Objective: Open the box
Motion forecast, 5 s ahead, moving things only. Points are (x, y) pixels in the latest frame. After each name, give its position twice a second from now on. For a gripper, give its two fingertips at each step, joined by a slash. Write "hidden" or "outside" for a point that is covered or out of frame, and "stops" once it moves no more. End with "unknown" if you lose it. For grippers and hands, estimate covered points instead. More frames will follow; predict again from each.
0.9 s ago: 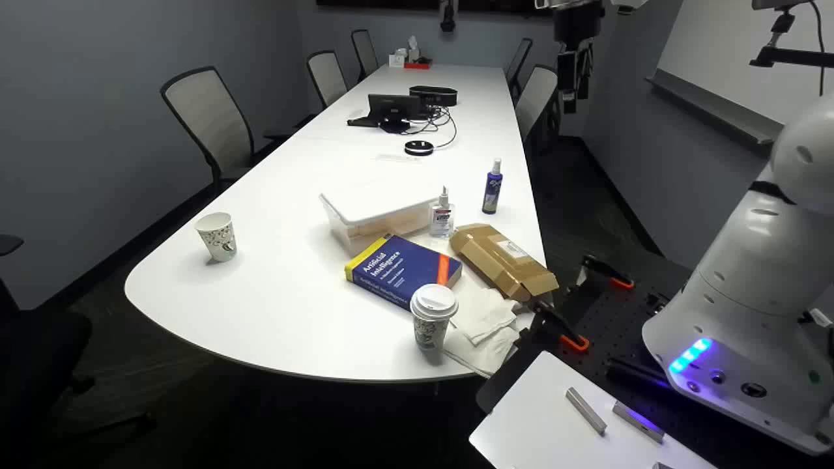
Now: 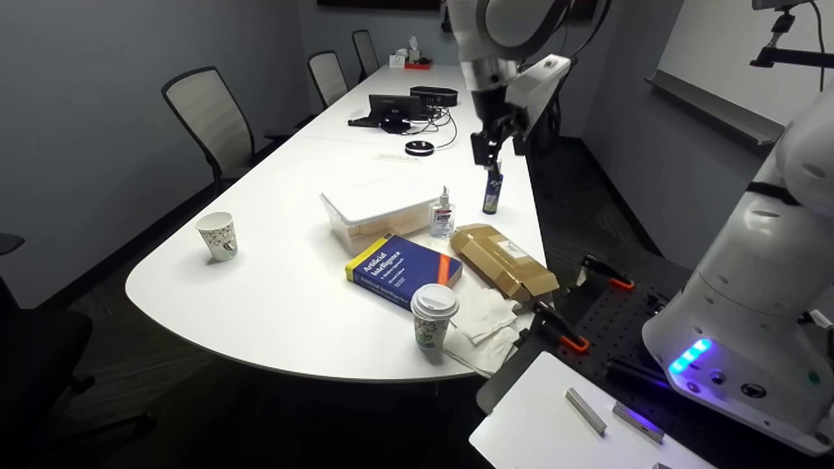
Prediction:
gripper: (518, 154)/(495, 177) (502, 215)/(478, 242) (492, 249)/(471, 275) (493, 251)/(472, 277) (501, 255)/(481, 282) (507, 254)/(487, 281) (507, 246)/(487, 272) (502, 235)/(482, 261) (503, 228)/(482, 253) (509, 227)/(487, 252) (512, 220)/(490, 245)

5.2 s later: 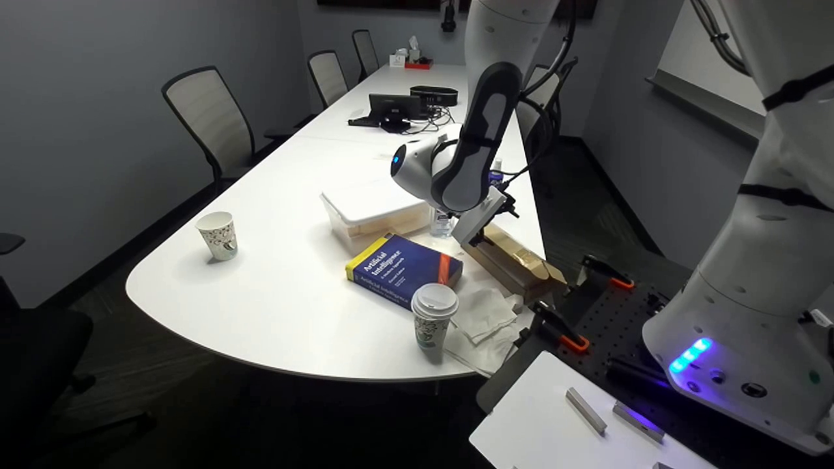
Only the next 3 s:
gripper: (515, 217)/(492, 243) (522, 202)/(498, 227) (524, 197)/(499, 221) (533, 197)/(507, 221) (539, 185)/(513, 211) (536, 180)/(510, 206) (519, 181)/(490, 204)

